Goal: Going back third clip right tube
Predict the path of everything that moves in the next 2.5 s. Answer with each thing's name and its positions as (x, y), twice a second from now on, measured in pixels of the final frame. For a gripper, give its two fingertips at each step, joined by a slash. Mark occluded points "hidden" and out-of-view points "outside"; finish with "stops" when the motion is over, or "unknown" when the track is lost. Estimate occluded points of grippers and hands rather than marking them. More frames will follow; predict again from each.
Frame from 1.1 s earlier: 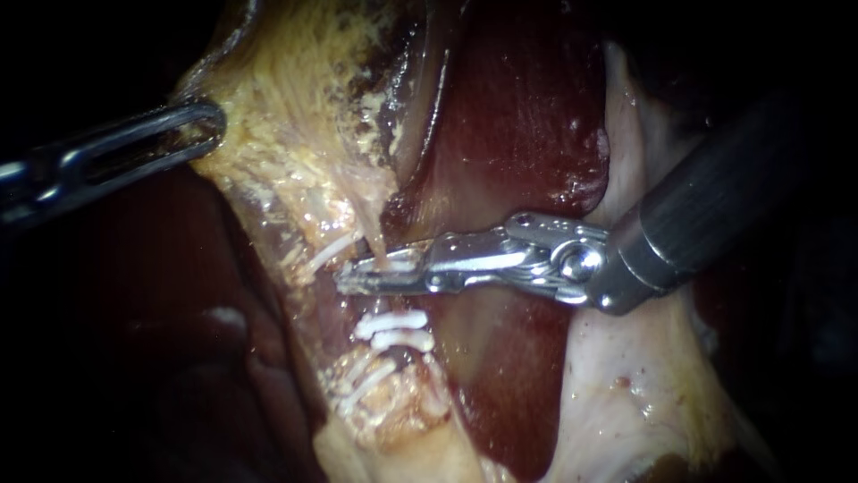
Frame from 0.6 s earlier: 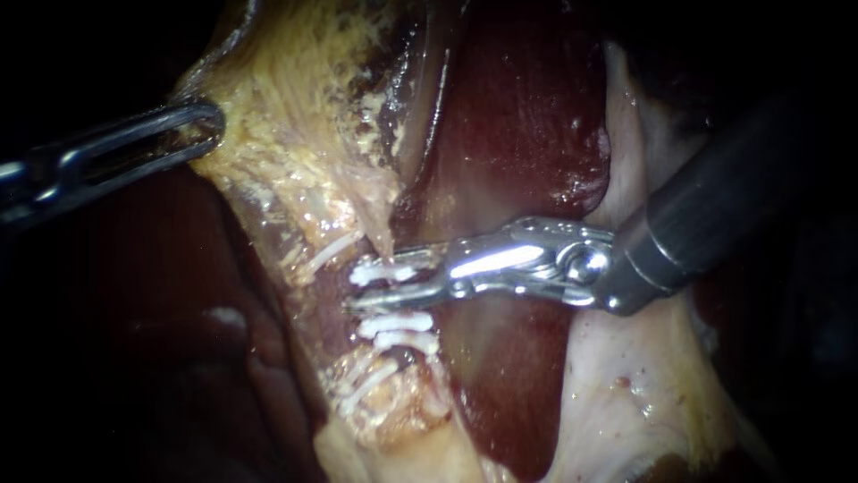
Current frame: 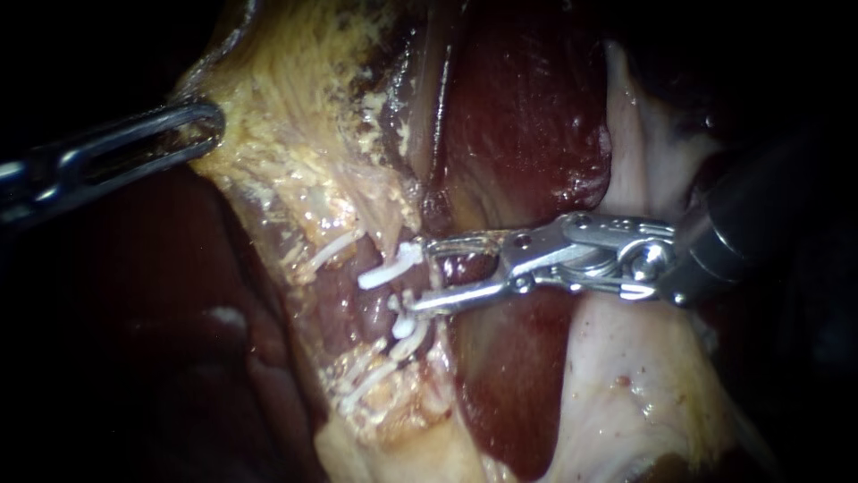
left gripper: (219, 113)/(221, 134) (221, 114)/(223, 135) (222, 116)/(225, 137) (226, 117)/(229, 138) (235, 118)/(238, 139) (244, 118)/(247, 140)
right gripper: (410, 247)/(406, 307) (358, 261)/(344, 330) (361, 259)/(353, 325) (393, 250)/(392, 317) (446, 236)/(451, 315) (500, 223)/(509, 313)

